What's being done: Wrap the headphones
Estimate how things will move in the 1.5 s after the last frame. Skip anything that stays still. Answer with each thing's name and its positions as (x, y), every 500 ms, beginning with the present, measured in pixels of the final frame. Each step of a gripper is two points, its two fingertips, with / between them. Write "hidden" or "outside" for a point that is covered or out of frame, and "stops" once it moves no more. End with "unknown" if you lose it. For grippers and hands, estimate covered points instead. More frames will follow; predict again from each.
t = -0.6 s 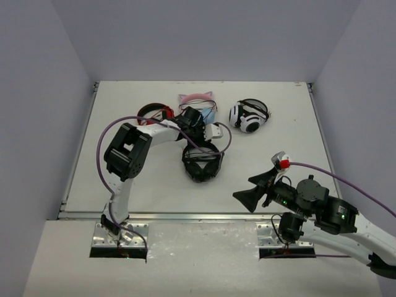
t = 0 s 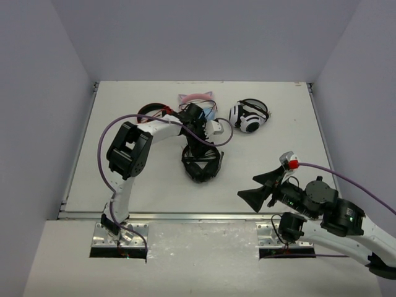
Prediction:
robot's left gripper: (199, 140)/(203, 156) (199, 134)/(205, 150) (150, 104)/(174, 108) (99, 149)/(122, 139)
robot's right gripper: (238, 192)/(252, 177) (239, 192)/(253, 177) (251, 174)/(274, 167) (267, 171)/(294, 168)

